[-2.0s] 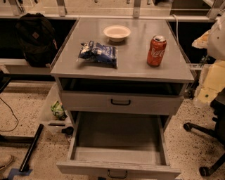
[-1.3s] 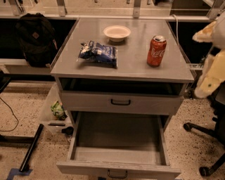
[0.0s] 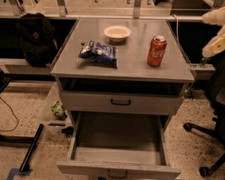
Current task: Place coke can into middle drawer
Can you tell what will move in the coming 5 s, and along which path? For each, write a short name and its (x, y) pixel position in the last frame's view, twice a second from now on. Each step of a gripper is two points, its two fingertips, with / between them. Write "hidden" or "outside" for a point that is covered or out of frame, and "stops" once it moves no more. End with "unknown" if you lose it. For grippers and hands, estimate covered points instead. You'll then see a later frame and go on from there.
robot gripper: (205, 54)/(204, 18) (196, 53)/(196, 23) (193, 49)/(198, 22) (189, 40)/(205, 19) (187, 37)/(205, 17) (177, 38)/(196, 18) (163, 43)/(184, 24) (157, 46)/(178, 28) (154, 54)/(179, 36) (156, 65)/(186, 45) (159, 68)/(191, 49)

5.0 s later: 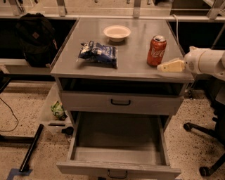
robot gripper: (159, 68)/(191, 49) (157, 60)/(188, 42) (158, 47)/(189, 31) (158, 38)/(189, 23) (158, 41)/(187, 25) (157, 43)/(185, 27) (156, 43)/(184, 28) (150, 55)/(174, 42) (142, 58)/(164, 46) (140, 58)/(158, 45) (139, 56)/(157, 46)

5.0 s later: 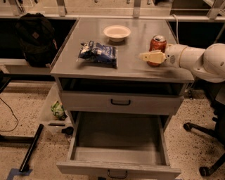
red coke can: (156, 51) (155, 50) (155, 50) (156, 53) (159, 62) (163, 83) (171, 102) (162, 123) (153, 147) (147, 162) (147, 160)
robot gripper: (139, 56)/(157, 46) (143, 54)/(152, 47) (144, 53)/(151, 48) (145, 57)/(152, 50) (148, 66)/(155, 58) (150, 88)/(158, 77) (157, 108)/(166, 96) (149, 129)/(157, 117) (142, 153)/(149, 141) (137, 169)/(144, 157) (137, 167)/(144, 154)

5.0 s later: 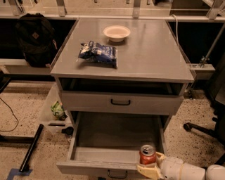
red coke can: (147, 160) (133, 138) (127, 122) (129, 123) (128, 124) (125, 130) (120, 145) (119, 148) (119, 151) (119, 153) (121, 153)
robot gripper: (137, 167)/(144, 154) (122, 141)/(130, 131) (117, 124)/(125, 116) (119, 124)/(127, 117) (118, 127)/(126, 119) (117, 134)/(124, 124) (114, 152)/(118, 139) (113, 155)/(118, 142) (113, 159)/(117, 145) (114, 161)/(117, 147) (115, 161)/(119, 147)

